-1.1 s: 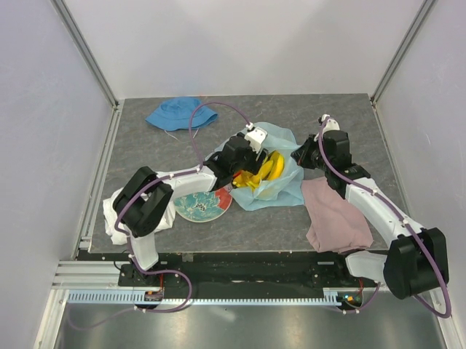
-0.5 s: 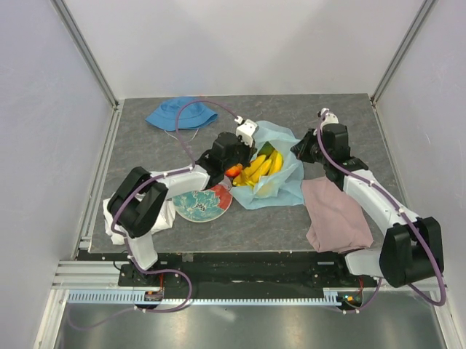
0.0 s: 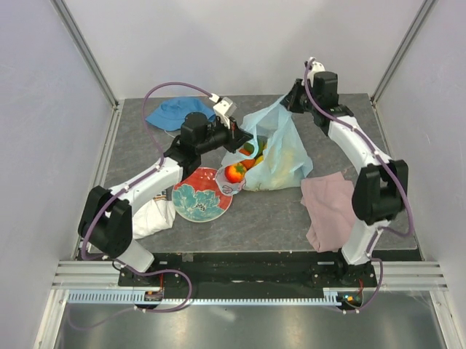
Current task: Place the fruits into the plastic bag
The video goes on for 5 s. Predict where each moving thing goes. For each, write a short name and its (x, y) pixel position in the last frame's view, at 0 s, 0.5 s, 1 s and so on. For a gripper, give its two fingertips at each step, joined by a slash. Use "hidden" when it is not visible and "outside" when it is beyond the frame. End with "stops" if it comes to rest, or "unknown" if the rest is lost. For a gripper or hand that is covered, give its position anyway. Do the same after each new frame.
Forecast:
light blue plastic bag: (269, 151) (266, 150) (264, 149) (260, 145) (260, 131) (262, 124) (262, 145) stops
yellow banana bunch: (263, 159) (262, 158) (261, 158) (263, 153) (268, 145) hidden (262, 148) stops
robot's left gripper: (252, 135)/(252, 135) (247, 138)/(247, 138) (247, 138)/(247, 138) (246, 141)/(246, 141) (238, 110)/(238, 110) (234, 113)/(234, 113) (243, 142)/(243, 142) (243, 149)/(243, 149) stops
robot's right gripper: (283, 102)/(283, 102) (285, 110)/(303, 111) (278, 150)/(294, 151) (255, 171)/(271, 172) (284, 123)/(284, 123) (305, 133)/(316, 135) (292, 124)/(312, 120) (260, 139)/(279, 134) (263, 133)/(284, 124) (260, 138)/(279, 127) (277, 141)/(280, 139)

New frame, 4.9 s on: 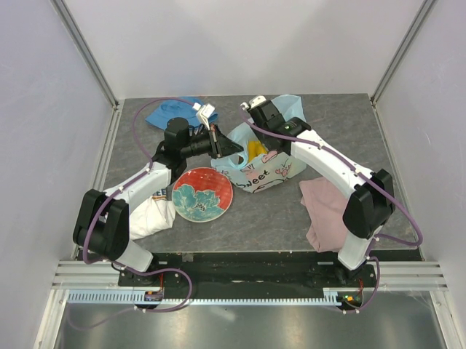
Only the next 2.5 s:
light blue plastic bag: (263, 148) (263, 136) (267, 136) (265, 135) stops
robot's left gripper: (243, 148)/(243, 148) (244, 120)/(244, 120) (234, 88)/(234, 88) (238, 92)/(240, 91) (188, 83)/(209, 80) (163, 125)/(185, 120)
robot's right gripper: (272, 142)/(282, 136) (284, 117)/(284, 117) (318, 103)/(318, 103) (308, 125)/(317, 127) (301, 117)/(328, 118) (336, 128)/(361, 136)

